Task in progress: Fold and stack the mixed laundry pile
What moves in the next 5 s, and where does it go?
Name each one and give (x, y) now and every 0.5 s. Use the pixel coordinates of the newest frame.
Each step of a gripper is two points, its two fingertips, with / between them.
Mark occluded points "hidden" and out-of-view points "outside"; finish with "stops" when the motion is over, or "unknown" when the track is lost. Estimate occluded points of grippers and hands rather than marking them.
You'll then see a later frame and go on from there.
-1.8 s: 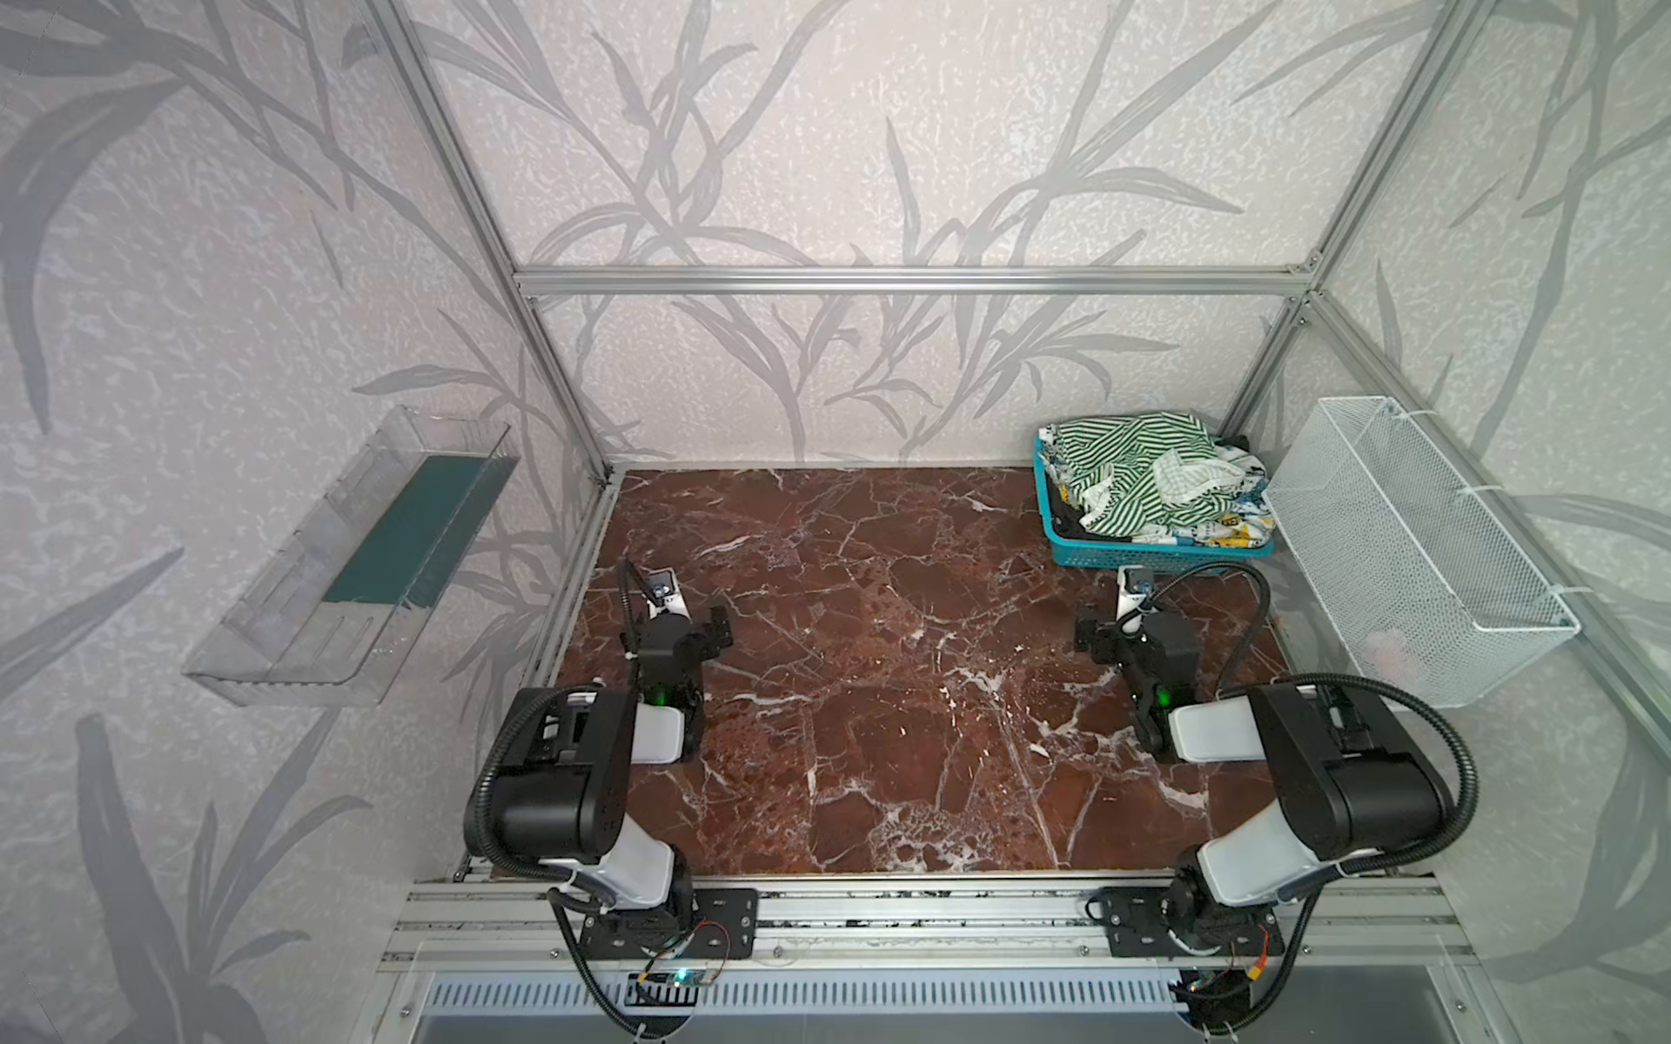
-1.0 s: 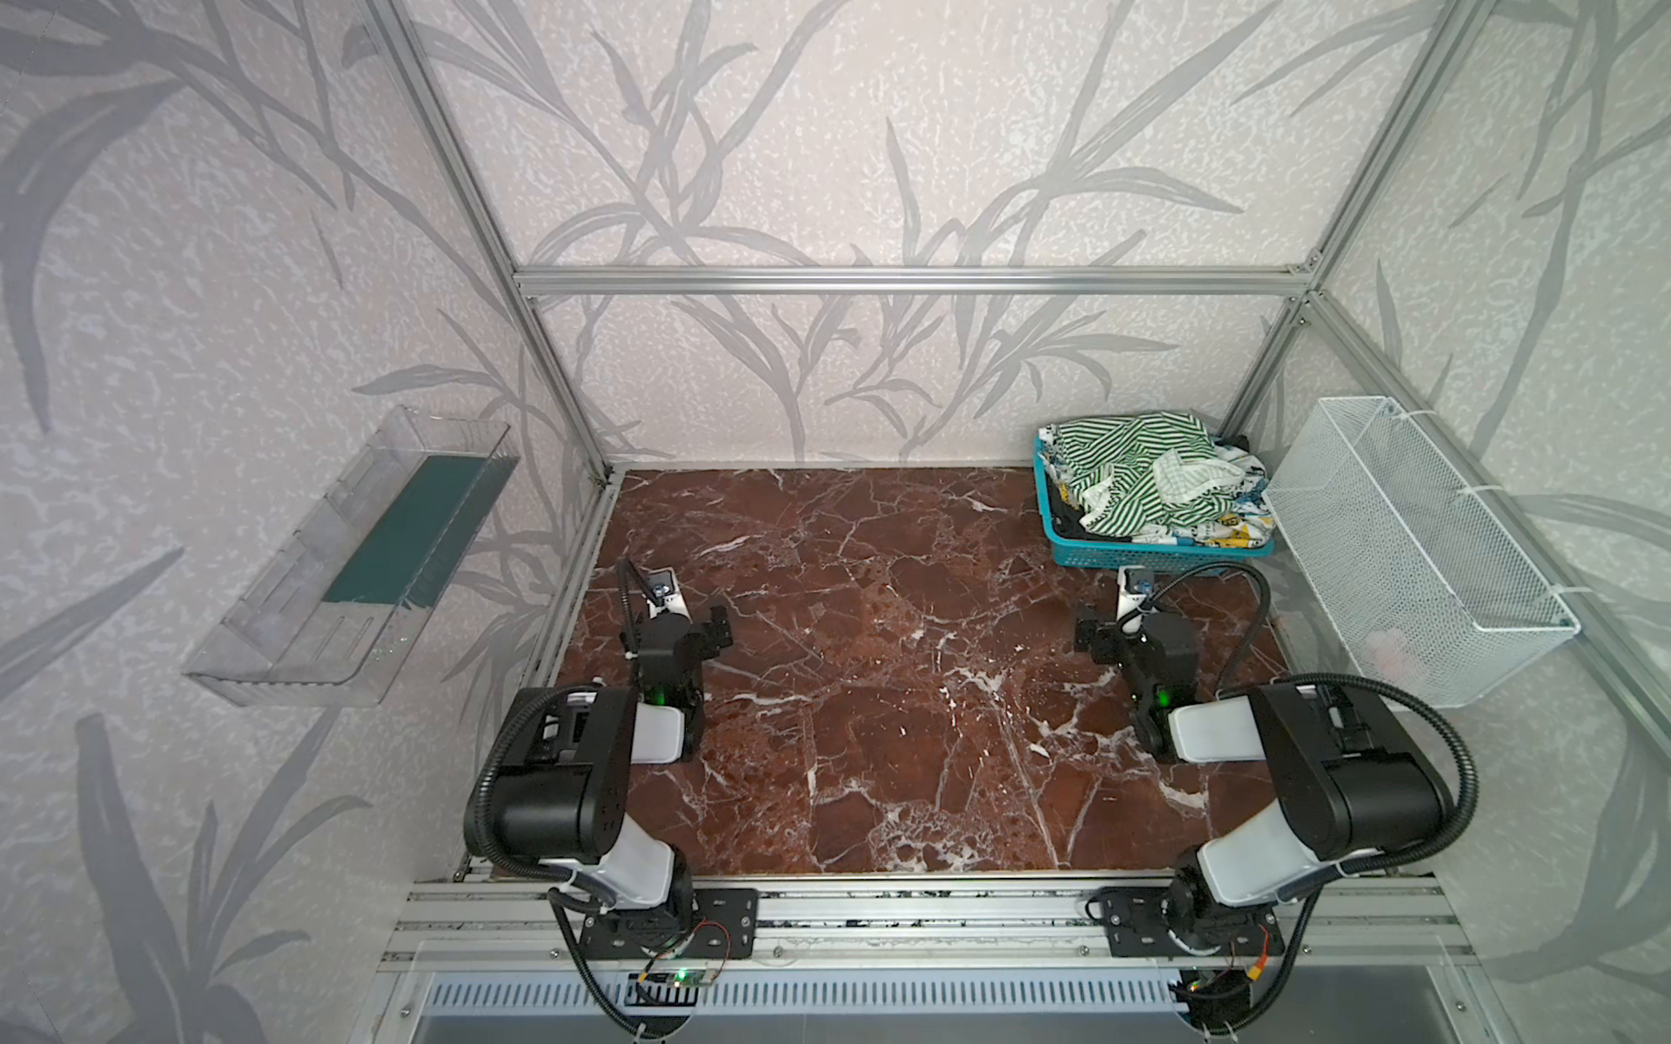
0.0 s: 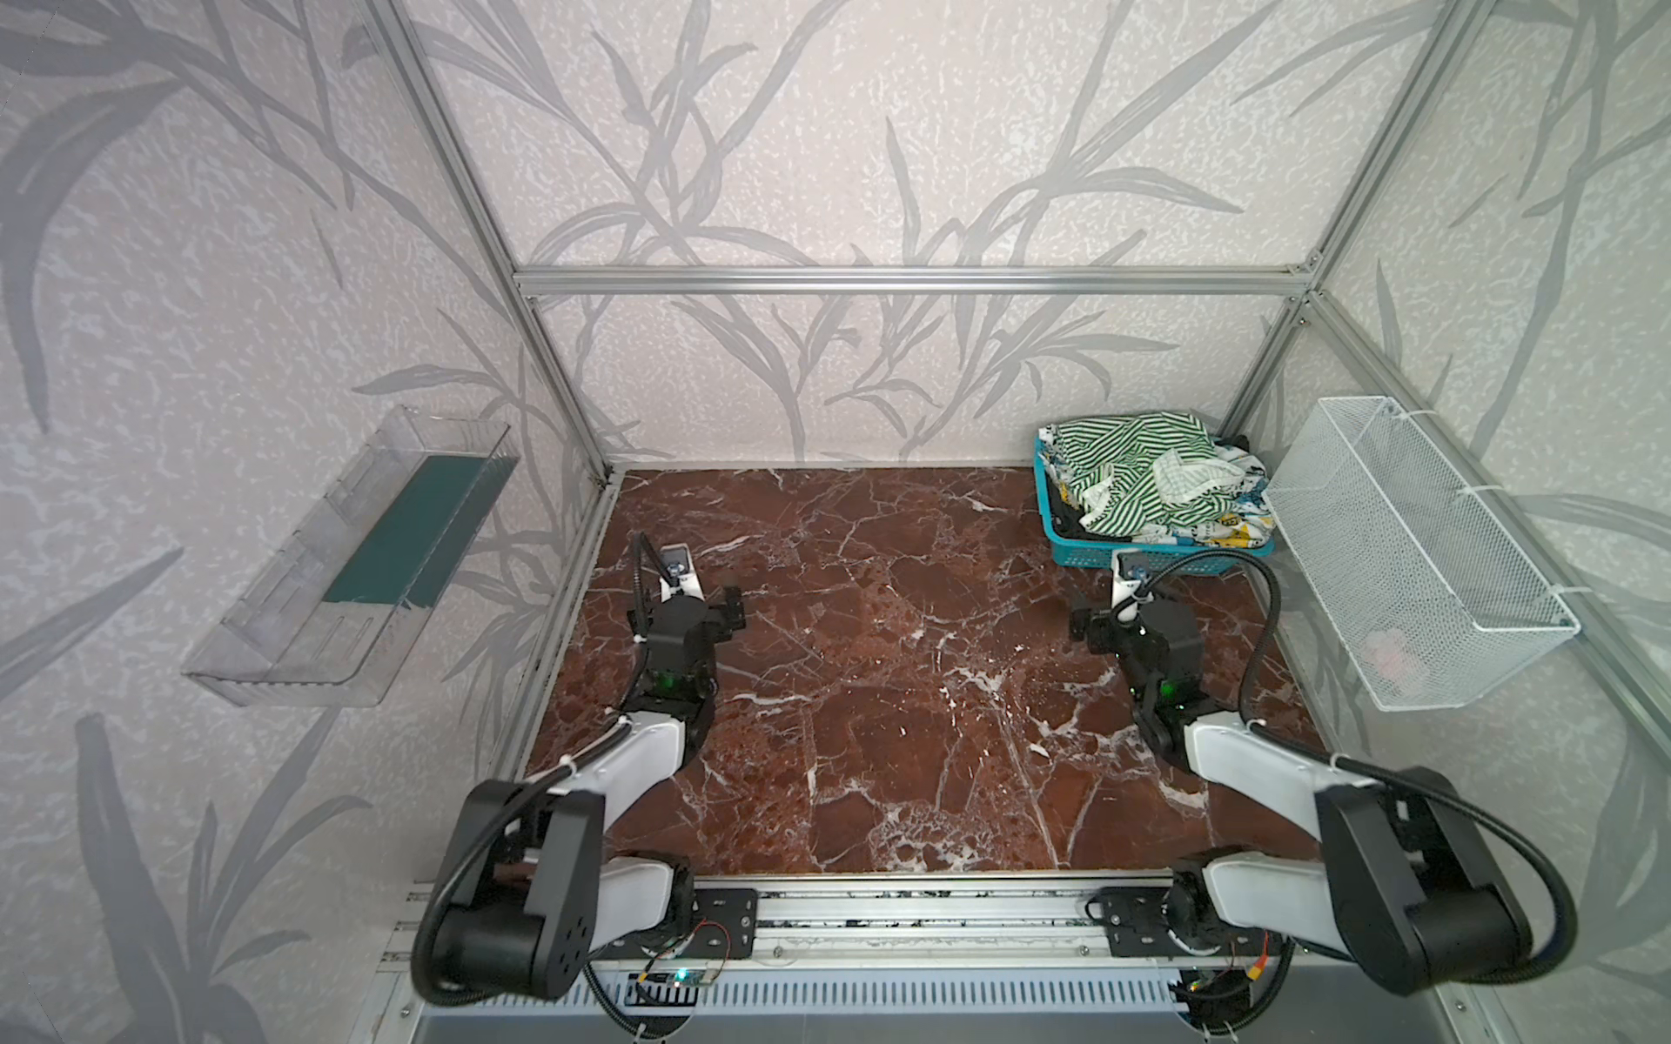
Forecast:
green and white striped tank top: (1138, 470) (1138, 470) (1138, 470) (1135, 470) (1085, 432) (928, 517) (846, 637) (846, 672) stops
robot's left gripper: (652, 588)/(718, 577) (698, 561)/(771, 560) (745, 585)/(817, 595) (741, 598)/(813, 607) (745, 601)/(816, 610) (710, 584)/(783, 583) (716, 649)/(780, 644) (697, 683)/(758, 664) (705, 687)/(748, 667) (730, 666)/(735, 664) (704, 630)/(704, 630)
robot's right gripper: (1078, 588)/(1145, 583) (1097, 478)/(1152, 474) (1081, 487)/(1118, 485) (1103, 483)/(1107, 483) (1092, 390)/(1094, 390) (944, 372)/(947, 370) (959, 557)/(961, 556) (969, 574)/(1005, 556) (970, 693)/(1004, 683) (950, 698)/(959, 696) (996, 656)/(997, 655)

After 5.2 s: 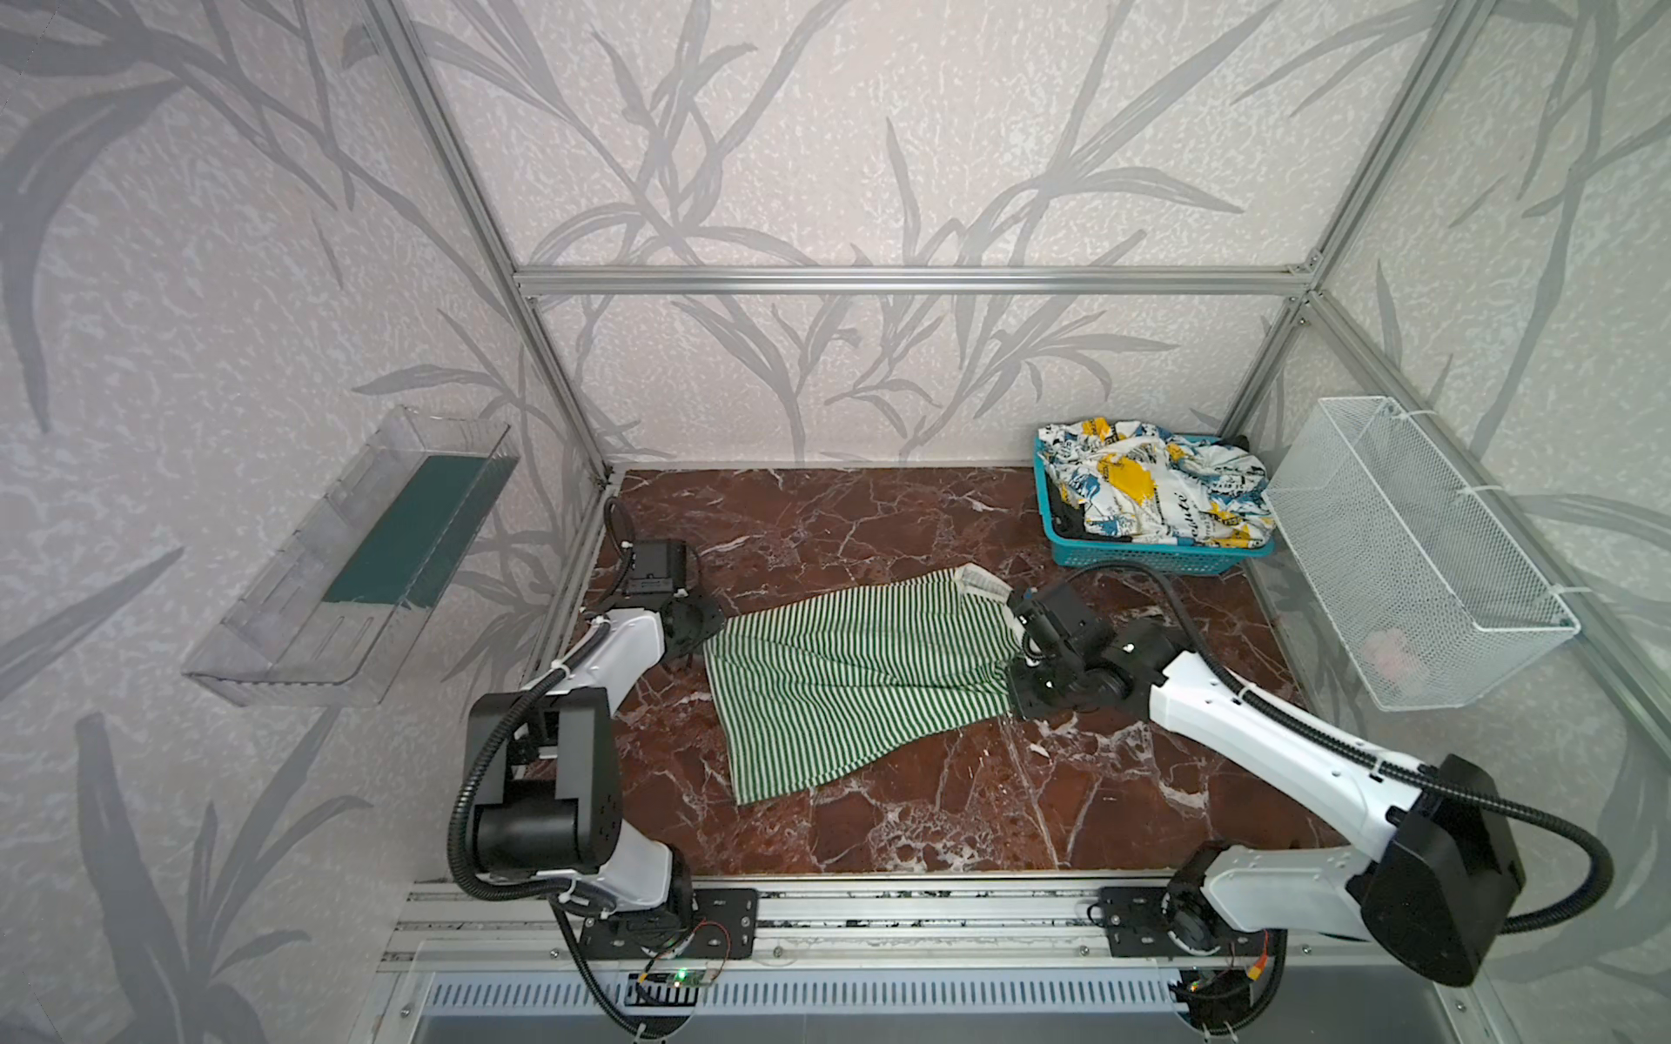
green and white striped tank top: (854, 673) (872, 681) (872, 681) (881, 675) (875, 650) (875, 650) (878, 651) (880, 652) (880, 656) (881, 661) (881, 611)
robot's left gripper: (697, 630)/(713, 619) (710, 647)/(752, 626) (729, 750)/(763, 733) (756, 710)/(762, 708) (714, 670)/(743, 655) (708, 741)/(737, 724) (721, 736)/(739, 724) (733, 729)/(733, 729) (722, 706)/(722, 706) (699, 624)/(699, 624) (709, 595)/(709, 595)
robot's right gripper: (1018, 690)/(1020, 690) (1022, 744)/(1052, 738) (1011, 741)/(1033, 737) (1005, 734)/(1017, 733) (994, 698)/(1013, 697) (997, 712)/(1023, 710) (993, 738)/(1018, 738) (987, 736)/(998, 736) (1018, 715)/(1020, 715) (1036, 633)/(1038, 633) (1028, 620)/(1030, 619)

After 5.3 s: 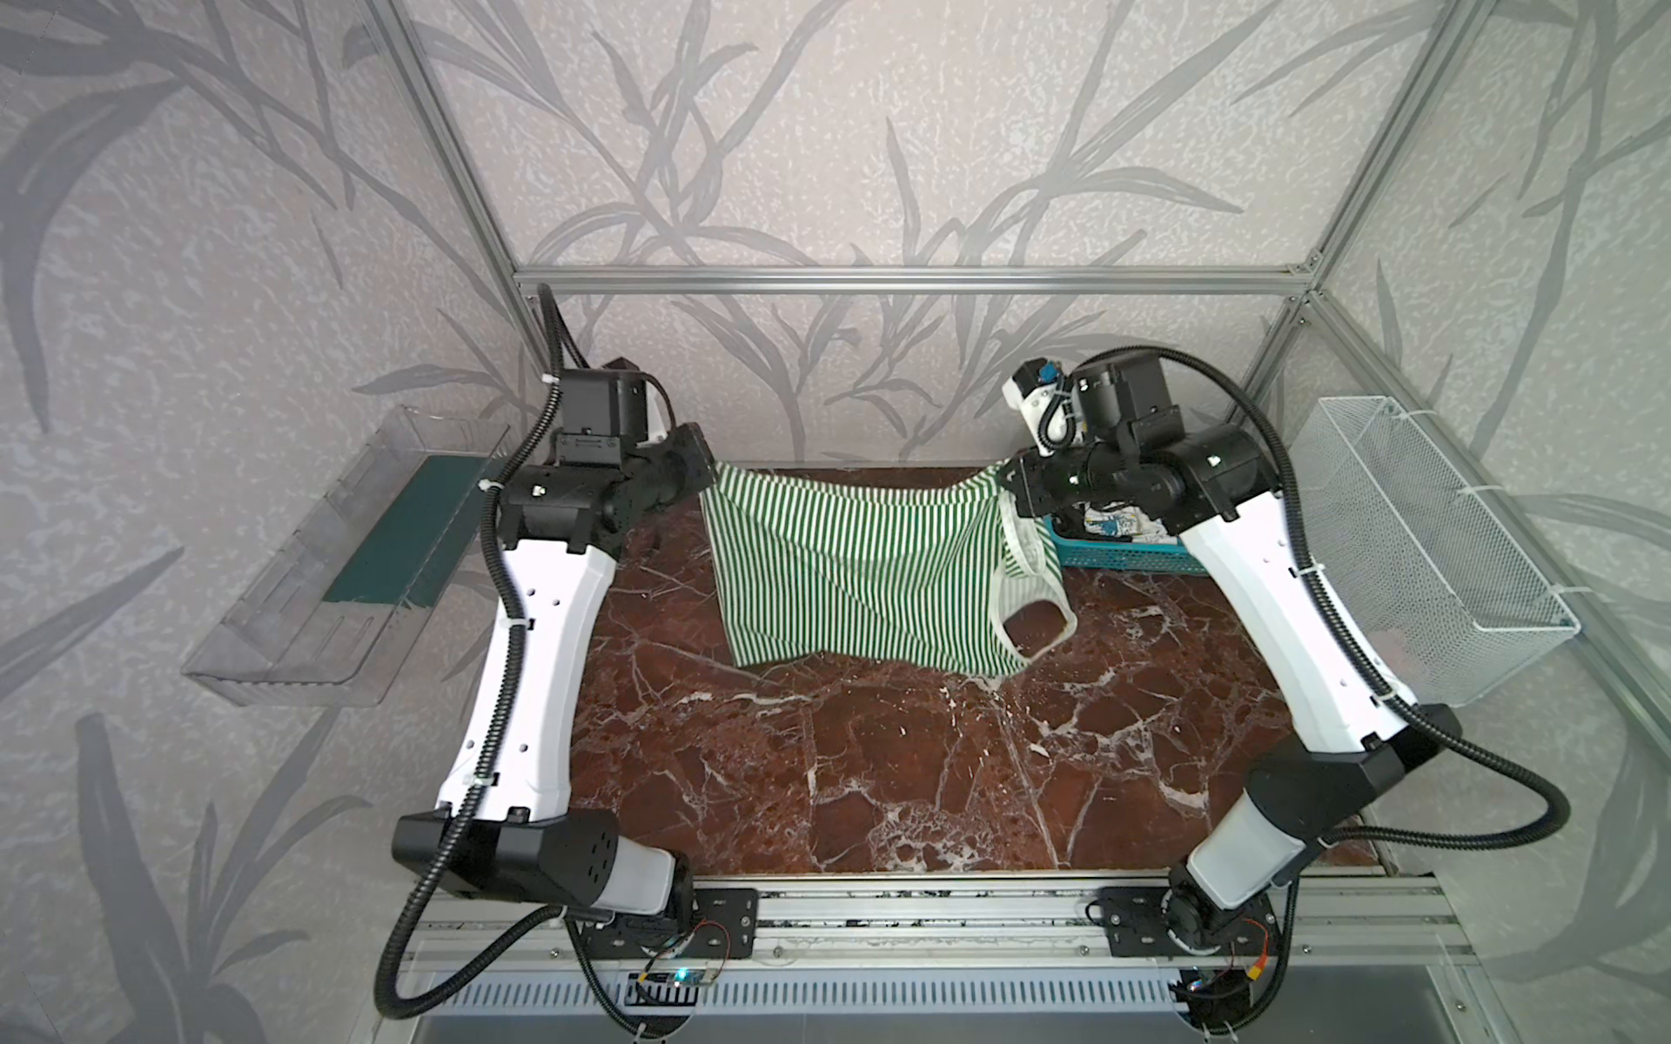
green and white striped tank top: (880, 569) (877, 523) (875, 638) (872, 685) stops
robot's left gripper: (699, 459)/(699, 459) (676, 562)/(676, 562) (703, 705)/(703, 705) (698, 712)/(698, 712) (697, 715)/(697, 715) (693, 716)/(693, 716) (689, 717)/(689, 717) (693, 718)/(693, 718) (695, 720)/(695, 720) (693, 690)/(693, 690) (703, 681)/(703, 681)
robot's right gripper: (998, 478)/(1000, 477) (1009, 577)/(1011, 576) (985, 725)/(1014, 716) (1042, 726)/(1077, 727) (1003, 790)/(1034, 779) (956, 825)/(979, 798) (957, 820)/(975, 794) (972, 802)/(973, 799) (996, 782)/(997, 780) (963, 731)/(965, 730) (963, 718)/(965, 717)

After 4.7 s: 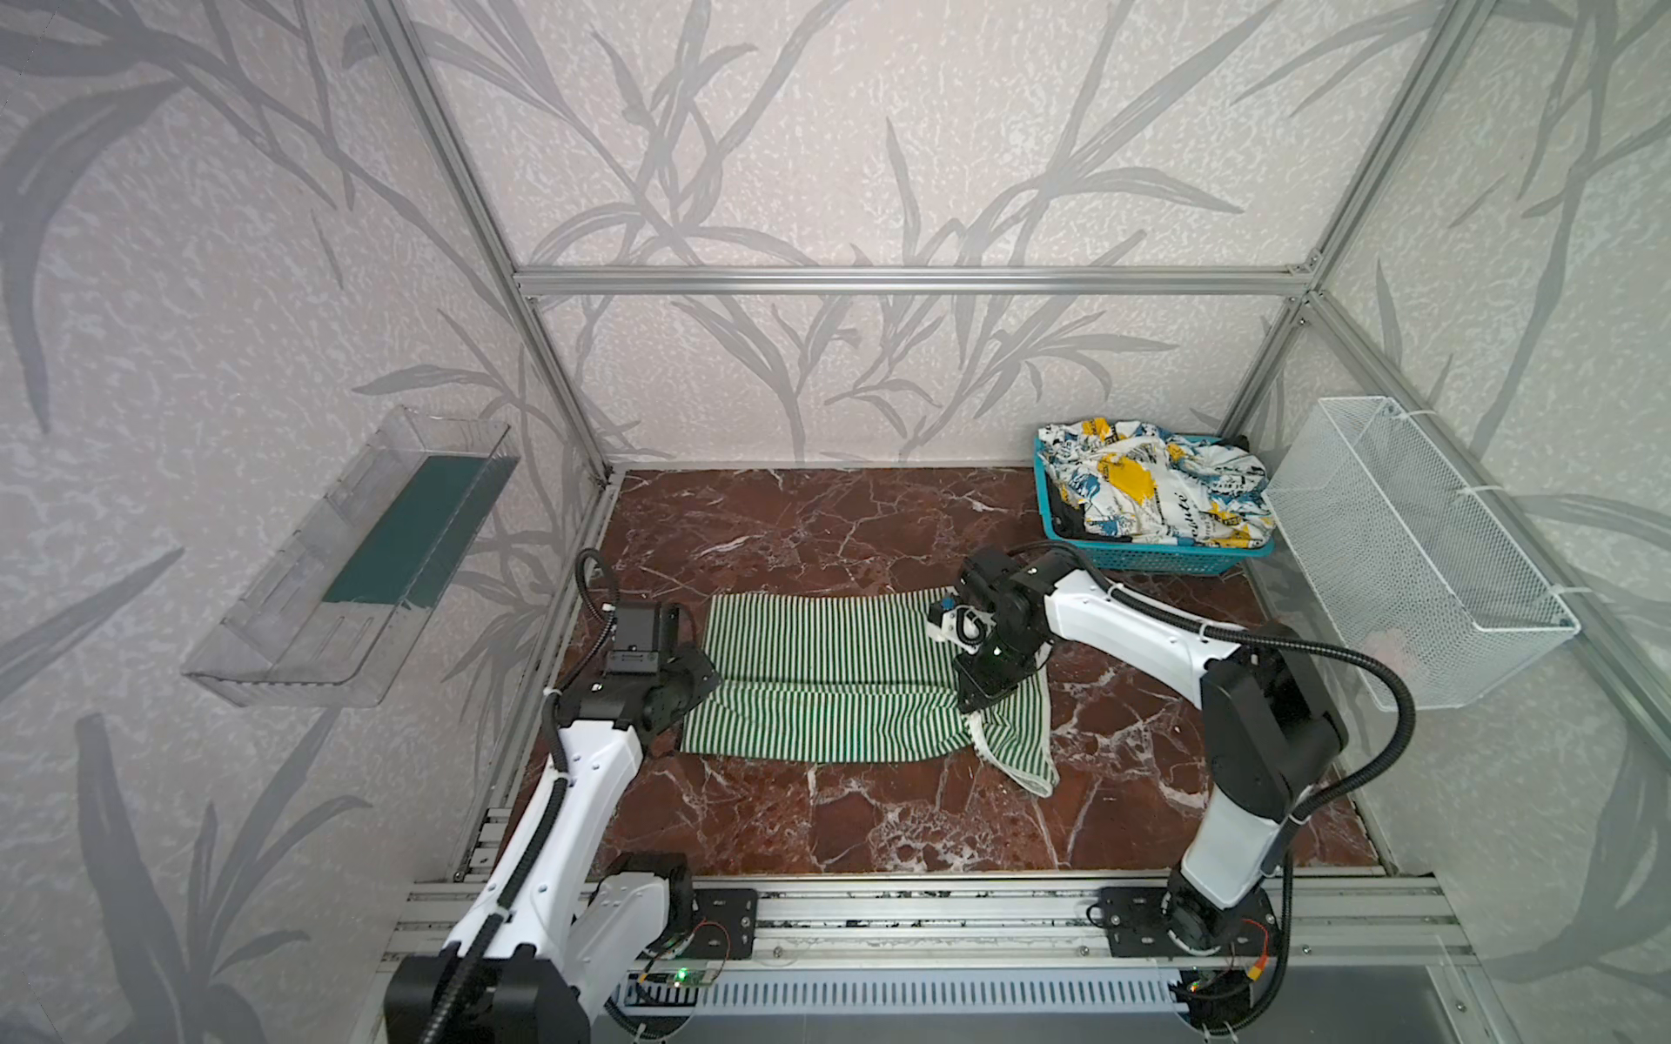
robot's left gripper: (694, 680)/(694, 680) (698, 681)/(698, 681) (692, 705)/(692, 705) (690, 709)/(693, 708) (664, 722)/(696, 697) (673, 771)/(701, 745) (685, 747)/(698, 734) (695, 742)/(695, 742) (696, 743)/(696, 743) (695, 746)/(701, 740) (683, 718)/(699, 704)
robot's right gripper: (961, 710)/(963, 709) (969, 740)/(970, 739) (975, 778)/(976, 777) (954, 745)/(959, 743) (993, 720)/(1024, 709) (1044, 760)/(1087, 762) (1046, 774)/(1068, 780) (1073, 737)/(1076, 737) (1091, 742)/(1095, 742) (1089, 728)/(1111, 724) (1035, 702)/(1060, 696)

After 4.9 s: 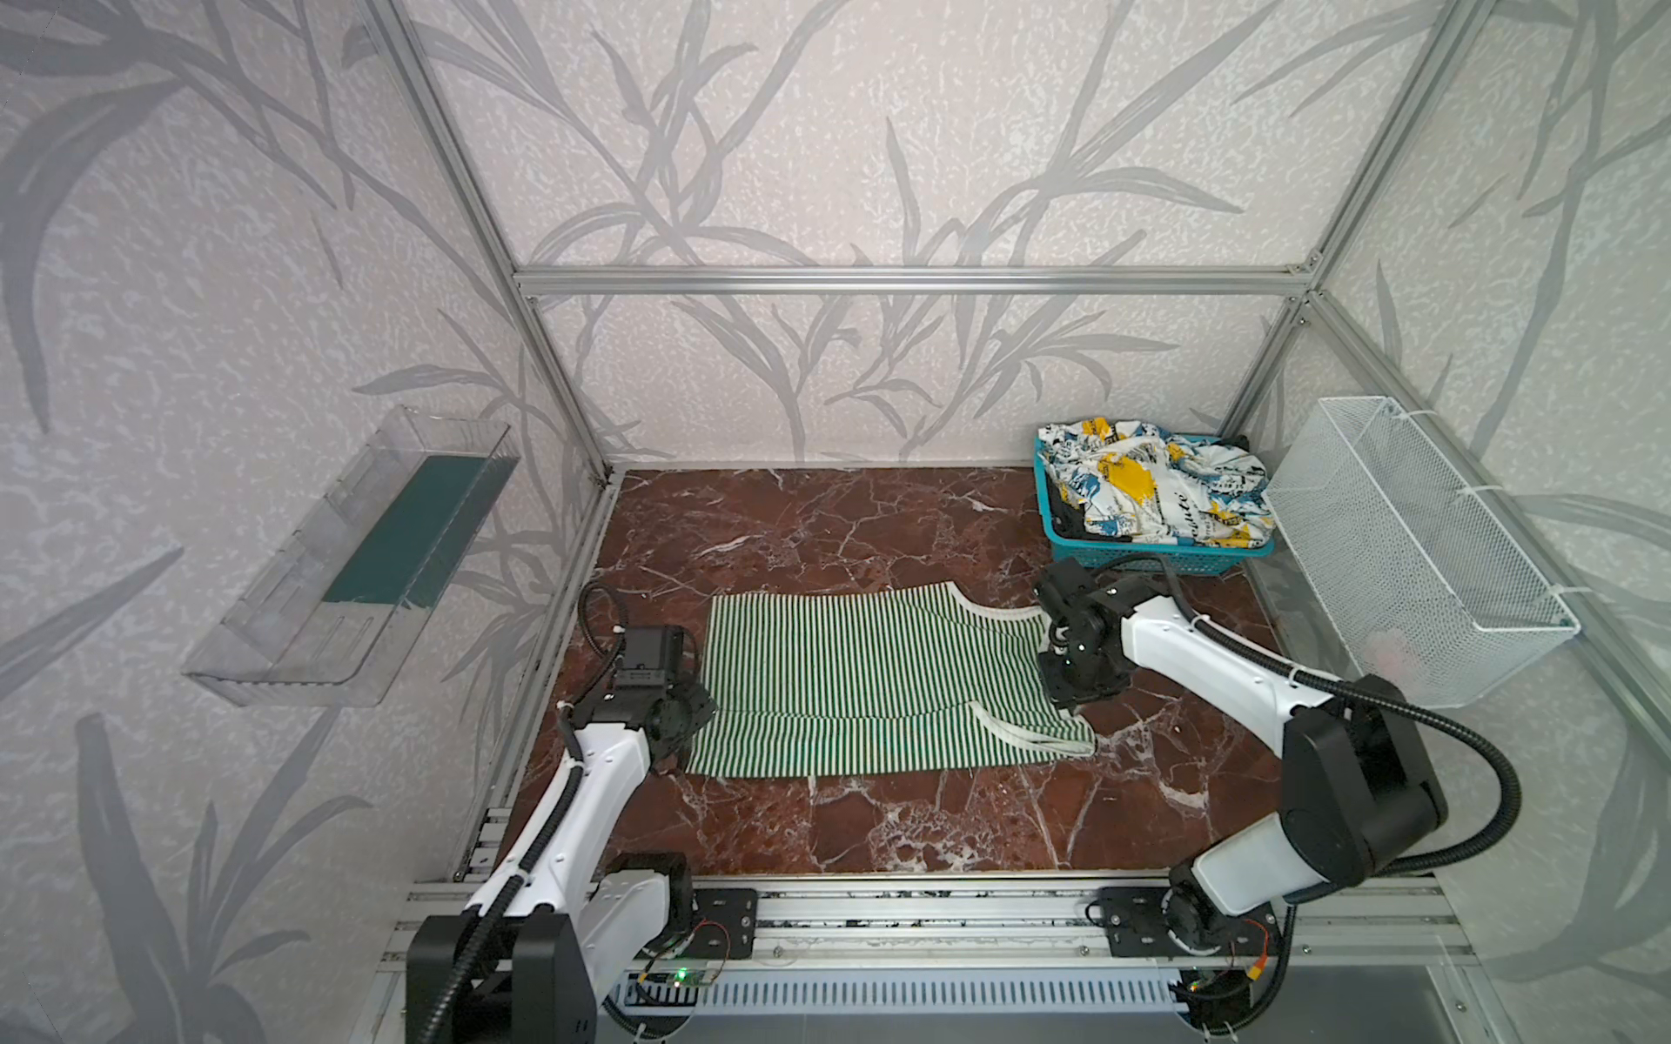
green and white striped tank top: (882, 684) (882, 684) (879, 697) (877, 702) (877, 702) (877, 702) (877, 702) (880, 698) (884, 700) (889, 719) (890, 723)
robot's left gripper: (677, 726)/(697, 709) (709, 735)/(722, 723) (698, 763)/(713, 746) (684, 631)/(717, 614) (692, 625)/(718, 615) (701, 627)/(717, 620) (714, 624)/(714, 624) (711, 610)/(711, 610) (709, 640)/(709, 640) (716, 693)/(716, 693) (705, 693)/(722, 681)
robot's right gripper: (1054, 700)/(1080, 695) (1010, 731)/(1032, 726) (1028, 743)/(1054, 738) (940, 623)/(968, 609) (924, 600)/(950, 588) (930, 597)/(949, 589) (937, 596)/(940, 595) (949, 591)/(950, 590) (970, 605)/(972, 604) (984, 665)/(986, 664) (983, 708)/(1001, 700)

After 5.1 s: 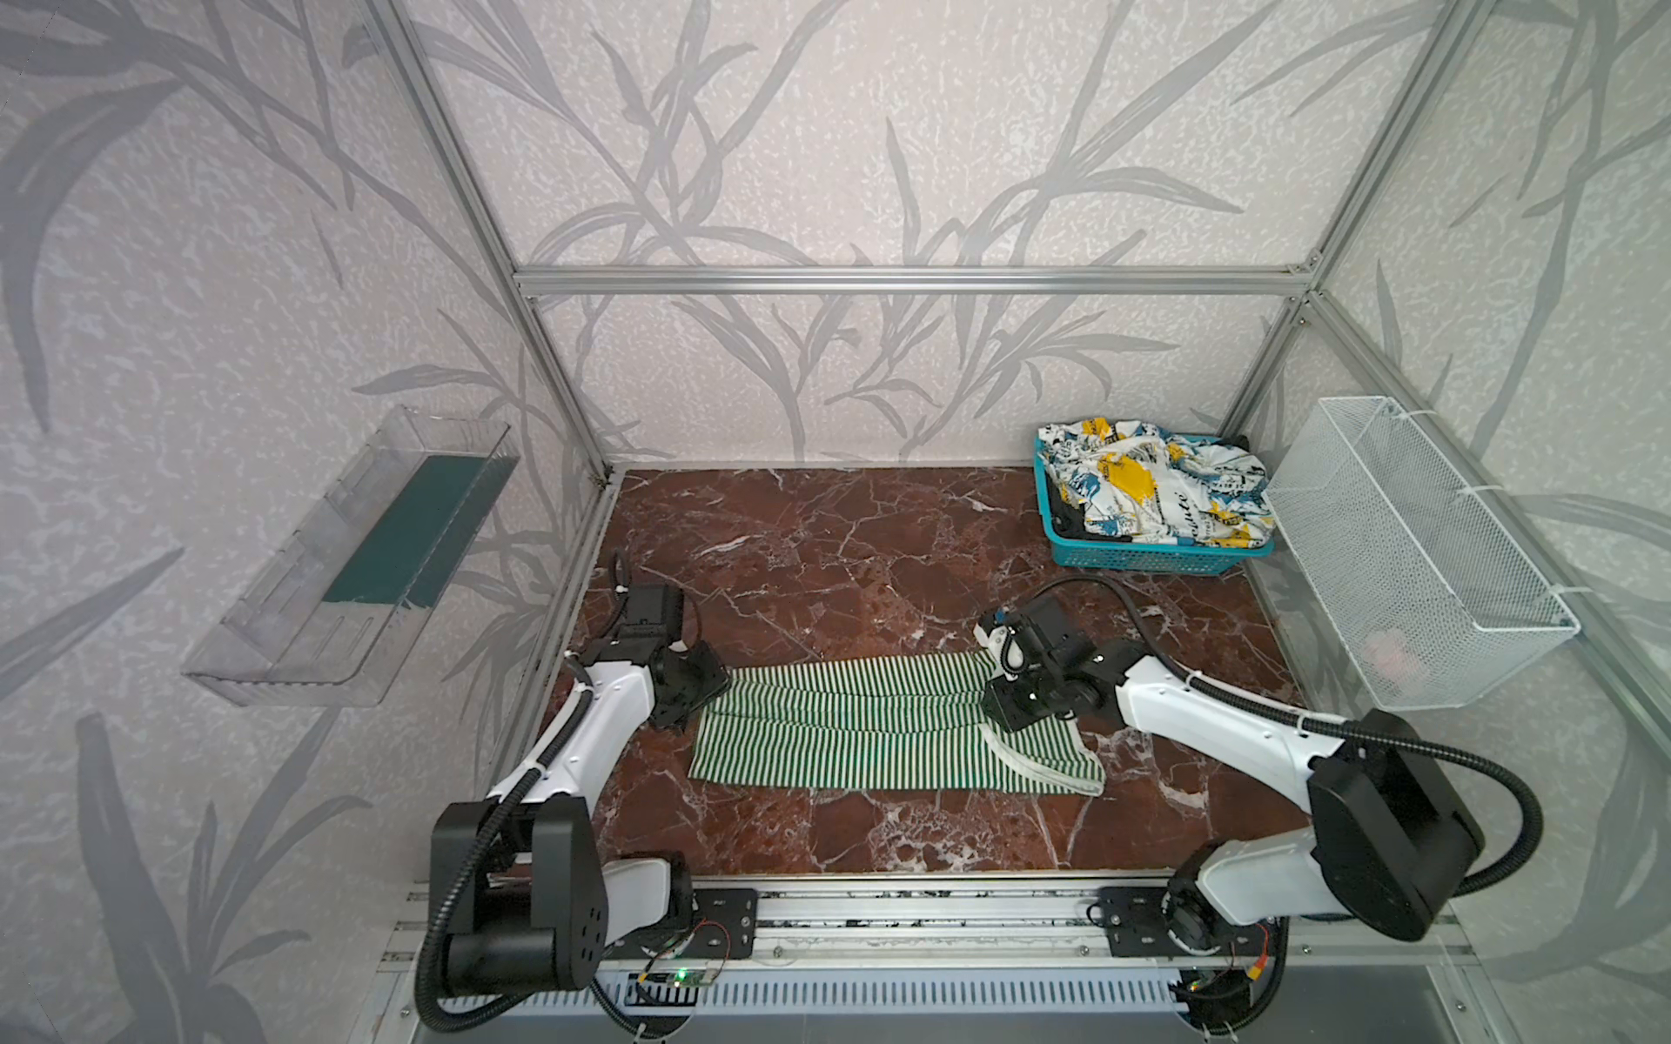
robot's left gripper: (702, 699)/(725, 683) (711, 707)/(735, 689) (718, 688)/(728, 681) (707, 682)/(732, 665) (727, 677)/(738, 670) (716, 679)/(734, 668) (730, 677)/(744, 669) (722, 685)/(735, 680) (734, 683)/(735, 683) (732, 663)/(732, 663) (733, 667)/(733, 667)
robot's right gripper: (982, 709)/(1000, 700) (968, 700)/(982, 695) (980, 736)/(992, 732) (985, 747)/(996, 743) (983, 745)/(995, 741) (983, 745)/(994, 742) (981, 744)/(993, 740) (981, 744)/(993, 740) (981, 744)/(993, 740) (984, 741)/(995, 737) (981, 706)/(1006, 703)

